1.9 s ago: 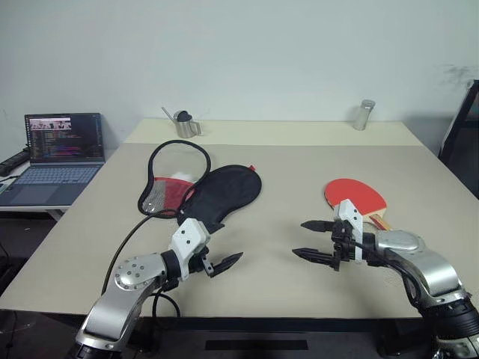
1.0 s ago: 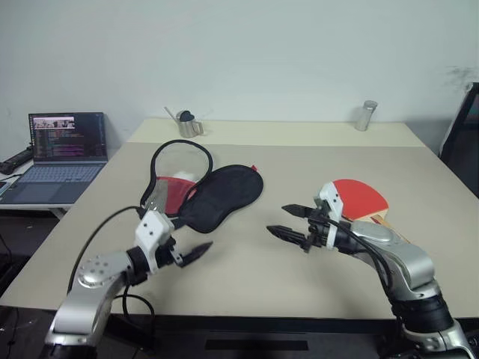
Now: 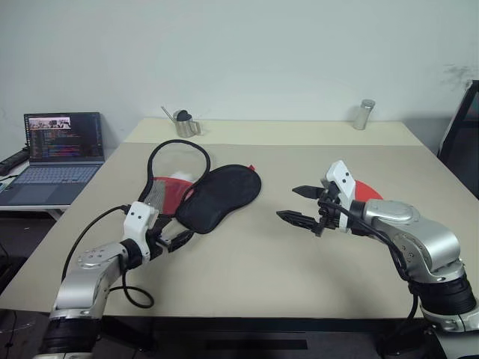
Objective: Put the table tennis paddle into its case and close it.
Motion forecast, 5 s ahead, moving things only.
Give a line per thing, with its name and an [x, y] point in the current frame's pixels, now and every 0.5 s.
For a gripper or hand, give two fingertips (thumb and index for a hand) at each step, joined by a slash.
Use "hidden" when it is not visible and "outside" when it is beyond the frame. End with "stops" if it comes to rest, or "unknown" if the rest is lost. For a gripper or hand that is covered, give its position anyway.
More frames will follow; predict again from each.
red and black paddle case: [199, 187] [199, 187] [199, 187] [201, 185] [209, 182] [228, 186] [244, 192] [247, 193] [247, 193] [247, 193] [243, 193]
white plush zipper charm: [182, 179] [182, 179] [182, 179] [182, 179] [188, 179] [199, 177] [209, 175] [213, 174] [213, 174] [213, 174] [208, 174]
left gripper: [173, 218]/[195, 230] [187, 211]/[198, 212] [188, 208]/[194, 209] [190, 205]/[192, 207] [205, 205]/[207, 208] [229, 212]/[231, 215] [244, 219]/[245, 223] [220, 203]/[229, 212] [195, 178]/[210, 191] [185, 175]/[197, 190] [185, 176]/[197, 192]
right gripper: [292, 190]/[276, 212] [290, 188]/[280, 220] [293, 190]/[284, 222] [296, 191]/[287, 224] [297, 188]/[286, 219] [297, 187]/[286, 216] [298, 187]/[286, 217] [300, 188]/[284, 212] [289, 195]/[274, 211] [280, 201]/[269, 210] [270, 207]/[260, 214]

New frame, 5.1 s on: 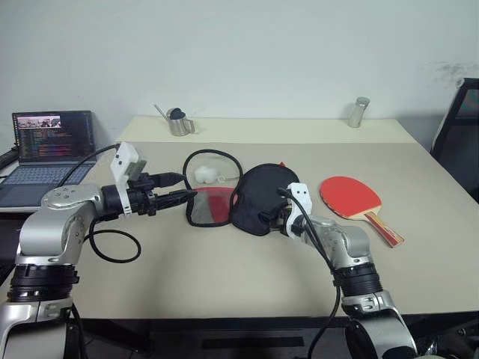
red table tennis paddle: [361, 204] [361, 204] [361, 204] [361, 204] [361, 204] [361, 204] [360, 197] [359, 185] [359, 174] [324, 168] [286, 175]
red and black paddle case: [242, 193] [242, 191] [257, 194] stops
white plush zipper charm: [207, 174] [207, 174] [220, 175] [222, 175] hidden hidden hidden hidden [222, 175] stops
left gripper: [186, 177]/[198, 192] [193, 179]/[204, 194] [222, 187]/[231, 204] [229, 190]/[238, 207] [241, 187]/[249, 206] [260, 183]/[267, 204] [257, 183]/[264, 204] [244, 181]/[252, 201] [231, 178]/[240, 197] [224, 173]/[234, 191] [219, 169]/[230, 188]
right gripper: [268, 209]/[258, 215] [270, 207]/[268, 209] [293, 207]/[291, 209] [303, 199]/[299, 203] [336, 201]/[322, 206] [379, 211]/[357, 218] [386, 213]/[366, 219] [381, 202]/[365, 207] [375, 191]/[363, 195] [338, 187]/[328, 190] [296, 194]/[286, 196]

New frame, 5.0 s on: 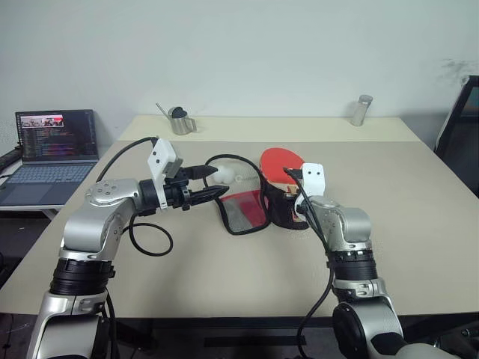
red table tennis paddle: [286, 175] [291, 182] [290, 185] stops
red and black paddle case: [260, 194] [260, 194] [260, 194] [260, 194] [260, 194] [260, 194] [276, 187] [294, 191] [291, 191] stops
white plush zipper charm: [222, 175] [222, 175] [222, 175] [222, 175] [222, 175] [222, 175] [231, 171] hidden hidden [224, 173] [224, 173]
left gripper: [219, 169]/[230, 188] [218, 169]/[229, 188] [218, 169]/[229, 188] [216, 171]/[228, 188] [186, 173]/[201, 185] [192, 191]/[207, 199] [237, 178]/[250, 190] [291, 173]/[301, 188] [259, 178]/[266, 194] [231, 181]/[237, 198] [229, 177]/[236, 194]
right gripper: [296, 194]/[286, 196] [298, 202]/[289, 205] [299, 205]/[286, 207] [293, 184]/[278, 184] [304, 182]/[282, 196] [306, 168]/[294, 194] [311, 170]/[299, 195] [326, 168]/[311, 193] [322, 181]/[303, 194] [314, 192]/[295, 195] [308, 193]/[294, 196]

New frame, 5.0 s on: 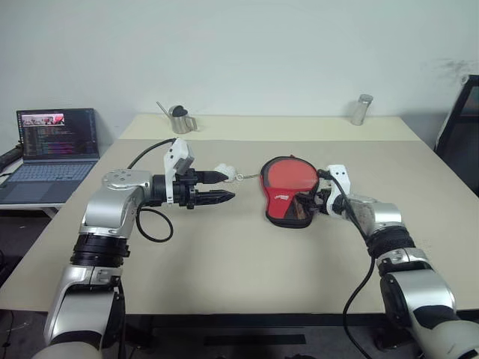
red table tennis paddle: [290, 186] [290, 186] [290, 186] [290, 186] [290, 186] [290, 186] [284, 185] [279, 185] [258, 202] [260, 221] [263, 237]
red and black paddle case: [289, 191] [288, 190] [287, 190] [287, 190] [287, 190] [287, 190] [281, 190] [278, 188] [258, 208] [260, 229] [262, 249]
white plush zipper charm: [224, 173] [224, 173] [224, 173] [224, 173] [224, 173] [224, 173] [216, 174] [216, 174] [216, 174] [219, 181] [224, 188]
left gripper: [229, 177]/[236, 194] [228, 177]/[235, 194] [227, 176]/[233, 193] [226, 176]/[233, 193] [226, 175]/[233, 193] [226, 175]/[233, 192] [226, 176]/[233, 193] [213, 185]/[220, 202] [205, 227]/[209, 248] [210, 249]/[211, 273] [210, 258]/[209, 285]
right gripper: [308, 193]/[294, 196] [312, 193]/[296, 195] [316, 192]/[298, 194] [316, 193]/[298, 194] [316, 195]/[298, 196] [316, 197]/[298, 197] [298, 196]/[292, 197] [287, 197]/[284, 200] [266, 218]/[263, 220] [268, 238]/[265, 241] [271, 257]/[269, 261]

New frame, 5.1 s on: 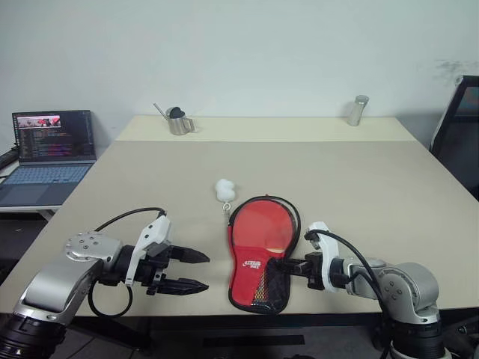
white plush zipper charm: [225, 190] [227, 191] [227, 191] [227, 191] [227, 191] [227, 191] [227, 191] [227, 192] [228, 190] [243, 186] [257, 185]
left gripper: [210, 260]/[209, 287] [216, 257]/[215, 284] [218, 256]/[217, 282] [219, 244]/[221, 268] [209, 198]/[220, 213] [210, 178]/[225, 187] [224, 181]/[241, 188] [225, 187]/[240, 194] [225, 186]/[237, 191] [241, 184]/[250, 188] [255, 182]/[263, 187]
right gripper: [272, 261]/[269, 265] [277, 259]/[275, 263] [287, 254]/[281, 259] [307, 239]/[289, 250] [282, 219]/[263, 233] [269, 223]/[248, 237] [267, 222]/[246, 236] [266, 222]/[245, 235] [269, 223]/[248, 237] [271, 226]/[250, 241] [272, 230]/[251, 245]

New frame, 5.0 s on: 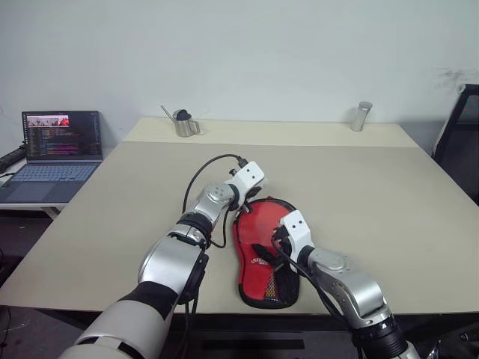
white handheld controller: hidden hidden hidden [5, 142] [16, 177] [8, 190] hidden hidden hidden hidden hidden
left gripper: [255, 182]/[263, 187] [257, 178]/[263, 183] [257, 175]/[263, 179] [270, 177]/[275, 182] [289, 190]/[293, 195] [291, 202]/[295, 208] [278, 188]/[286, 200] [255, 169]/[268, 187] [235, 166]/[250, 186] [212, 182]/[226, 201] [207, 191]/[220, 211]
right gripper: [272, 230]/[251, 245] [271, 235]/[250, 248] [269, 239]/[249, 251] [269, 242]/[248, 255] [269, 243]/[249, 256] [268, 245]/[247, 258] [267, 244]/[246, 258] [269, 244]/[247, 259] [271, 240]/[252, 256] [284, 205]/[268, 216] [281, 197]/[263, 206]
human hand: outside outside outside [4, 134]/[21, 134] [17, 164]/[46, 162] [9, 178]/[34, 178] outside outside outside outside outside

